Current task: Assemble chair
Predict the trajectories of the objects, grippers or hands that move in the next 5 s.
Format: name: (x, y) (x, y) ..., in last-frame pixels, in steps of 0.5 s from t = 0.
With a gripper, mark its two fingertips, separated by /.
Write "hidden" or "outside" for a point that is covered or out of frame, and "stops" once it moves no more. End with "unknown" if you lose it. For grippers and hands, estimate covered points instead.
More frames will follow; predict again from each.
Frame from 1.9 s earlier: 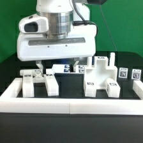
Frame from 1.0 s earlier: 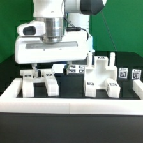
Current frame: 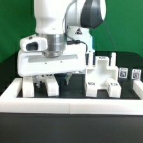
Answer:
white chair backrest: (40, 81) (40, 81) (41, 82) (42, 80) (44, 74) (50, 63) (59, 54) (72, 49) (83, 46) (90, 47) (101, 48)
gripper: (42, 87)/(62, 85) (42, 88)/(62, 86) (47, 87)/(56, 86) (47, 87)/(56, 86) (51, 79)/(61, 78) (53, 64)/(63, 64) (64, 61)/(74, 60) (68, 54)/(78, 54) (92, 48)/(103, 48) (95, 49)/(105, 49) (110, 52)/(121, 52)

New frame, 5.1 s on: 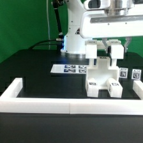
white chair backrest: (104, 48) (103, 49) (104, 49) (103, 49) (103, 49) (103, 49) (102, 48) (102, 48) (101, 49) (100, 51) (98, 56)
white chair seat with legs: (103, 77) (103, 77) (103, 77) (103, 78) (102, 78) (102, 78) (102, 78) (102, 78) (102, 78) (100, 78) (99, 78)
gripper: (111, 52)/(121, 52) (110, 52)/(121, 52) (111, 52)/(121, 52) (110, 52)/(121, 52) (111, 53)/(120, 52) (111, 53)/(121, 52) (111, 50)/(120, 49) (110, 52)/(119, 51) (110, 52)/(119, 51) (109, 53)/(118, 53) (107, 60)/(117, 59)

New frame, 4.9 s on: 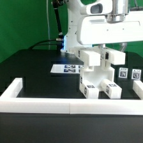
white chair backrest: (99, 55) (98, 61) (97, 62) (96, 63) stops
gripper: (107, 58)/(117, 58) (107, 64)/(116, 63) (105, 68)/(115, 67) (105, 68)/(115, 67) (100, 69)/(119, 67) (101, 62)/(122, 60) (110, 45)/(132, 44) (118, 51)/(140, 51) (120, 55)/(141, 54) (127, 60)/outside (130, 63)/outside

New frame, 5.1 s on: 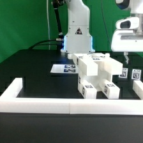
white cube nut: (136, 74) (136, 74) (136, 74) (136, 74) (136, 74) (137, 74) (138, 75) (138, 73) (138, 64) (137, 58) (130, 53)
gripper: (131, 64)/outside (131, 69)/outside (131, 69)/outside (131, 72)/outside (132, 73)/outside (129, 75)/outside (132, 75)/outside (134, 75)/(142, 76) (134, 66)/(142, 66) (133, 58)/(141, 58) (126, 56)/(134, 55)

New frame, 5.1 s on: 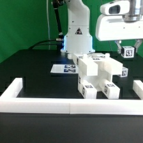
white cube nut: (128, 52) (127, 49) (122, 42) (119, 41) (111, 44) (110, 45) (109, 47) (108, 49) (108, 51) stops
gripper: (124, 53)/(132, 53) (122, 50)/(131, 50) (115, 43)/(124, 42) (113, 43)/(122, 42) (106, 45)/(115, 44) (104, 48)/(113, 47) (103, 50)/(112, 49) (103, 51)/(112, 50) (103, 52)/(111, 52) stops

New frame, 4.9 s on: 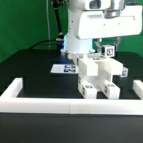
gripper: (103, 52)/(112, 51) (103, 52)/(112, 52) (103, 52)/(113, 52) (104, 52)/(113, 53) (105, 51)/(113, 53) (102, 51)/(120, 53) (100, 52)/(122, 52) (100, 53)/(121, 51) (101, 53)/(117, 51) (105, 52)/(113, 51) (105, 52)/(114, 52)

